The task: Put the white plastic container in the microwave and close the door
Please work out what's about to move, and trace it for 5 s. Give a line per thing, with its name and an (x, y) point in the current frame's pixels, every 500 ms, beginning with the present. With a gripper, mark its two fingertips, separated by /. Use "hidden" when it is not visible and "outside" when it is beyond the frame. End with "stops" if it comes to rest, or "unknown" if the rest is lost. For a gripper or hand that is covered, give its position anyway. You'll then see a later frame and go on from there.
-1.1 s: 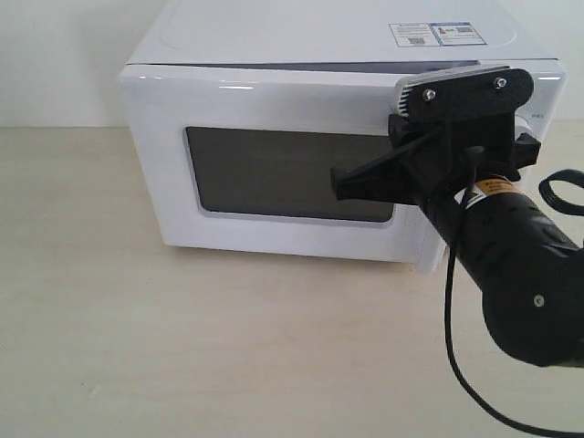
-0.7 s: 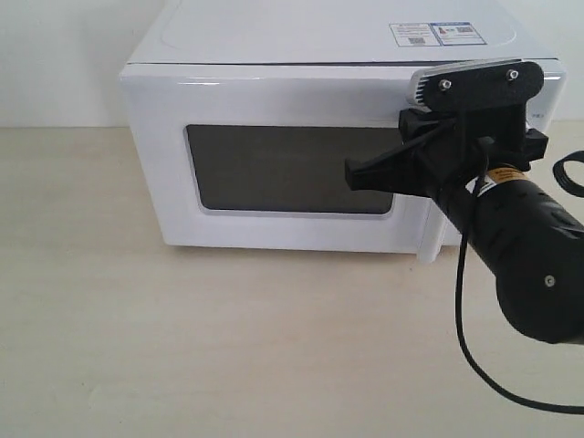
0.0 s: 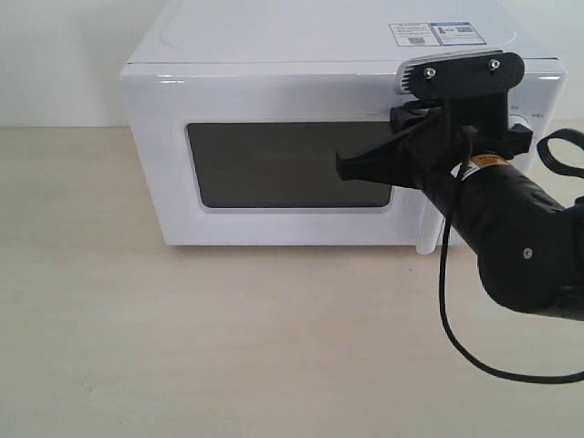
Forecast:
robot's right gripper: (399, 115)/(399, 115) (430, 137)/(430, 137) (433, 142)/(433, 142) (433, 142)/(433, 142) (433, 142)/(433, 142) (447, 115)/(447, 115) (544, 73)/(544, 73) outside outside outside outside

